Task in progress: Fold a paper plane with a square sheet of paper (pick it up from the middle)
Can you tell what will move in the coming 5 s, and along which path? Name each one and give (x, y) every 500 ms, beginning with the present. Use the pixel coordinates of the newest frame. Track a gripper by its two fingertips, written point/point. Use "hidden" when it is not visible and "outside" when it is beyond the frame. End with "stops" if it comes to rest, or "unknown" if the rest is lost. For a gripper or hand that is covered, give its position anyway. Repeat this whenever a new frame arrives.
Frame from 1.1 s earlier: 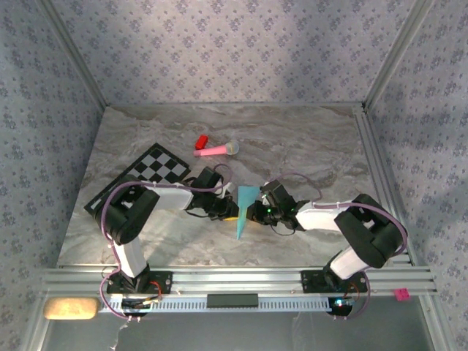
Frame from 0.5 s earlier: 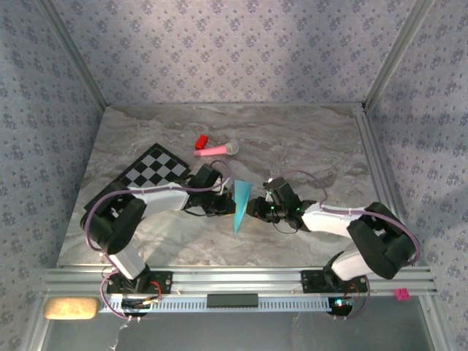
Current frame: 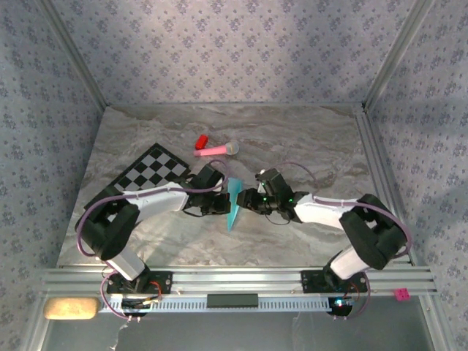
blue paper plane: (234, 198) (235, 198) (235, 199) (235, 200) (235, 200) (236, 200) (223, 201) (221, 200) (222, 201) (227, 200) (229, 200)
robot's left gripper: (228, 210)/(229, 210) (228, 210)/(229, 210) (228, 211)/(231, 211) (229, 212)/(232, 212) (231, 212)/(234, 212) (232, 211)/(233, 211) (218, 211)/(218, 211) (217, 211)/(218, 211) (218, 212)/(220, 212) (220, 209)/(224, 209) (223, 209)/(227, 209)
robot's right gripper: (237, 201)/(245, 204) (238, 205)/(240, 206) (238, 205)/(240, 206) (238, 206)/(239, 207) (238, 206)/(239, 207) (238, 206)/(241, 207) (249, 197)/(256, 200) (252, 202)/(259, 205) (252, 203)/(260, 206) stops

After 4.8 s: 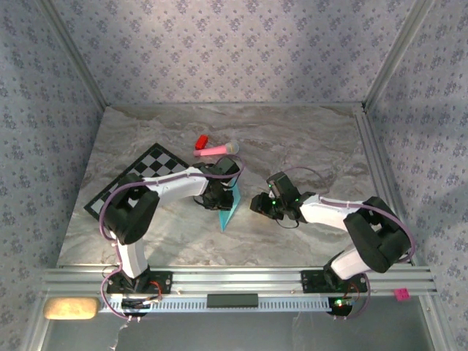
robot's left gripper: (222, 209)/(226, 209) (224, 211)/(228, 212) (226, 211)/(230, 211) (223, 210)/(230, 211) (220, 210)/(230, 211) (219, 210)/(230, 210) (218, 203)/(231, 203) (179, 179)/(204, 176) (113, 183)/(139, 173) (129, 174)/(154, 171) (129, 169)/(154, 166)
robot's right gripper: (252, 207)/(260, 210) (252, 207)/(260, 210) (252, 207)/(260, 210) (263, 201)/(271, 204) (267, 201)/(274, 205) (267, 200)/(275, 204) (267, 200)/(275, 204) (282, 176)/(299, 180) (318, 177)/(341, 179) (311, 171)/(336, 171) (312, 168)/(336, 169)

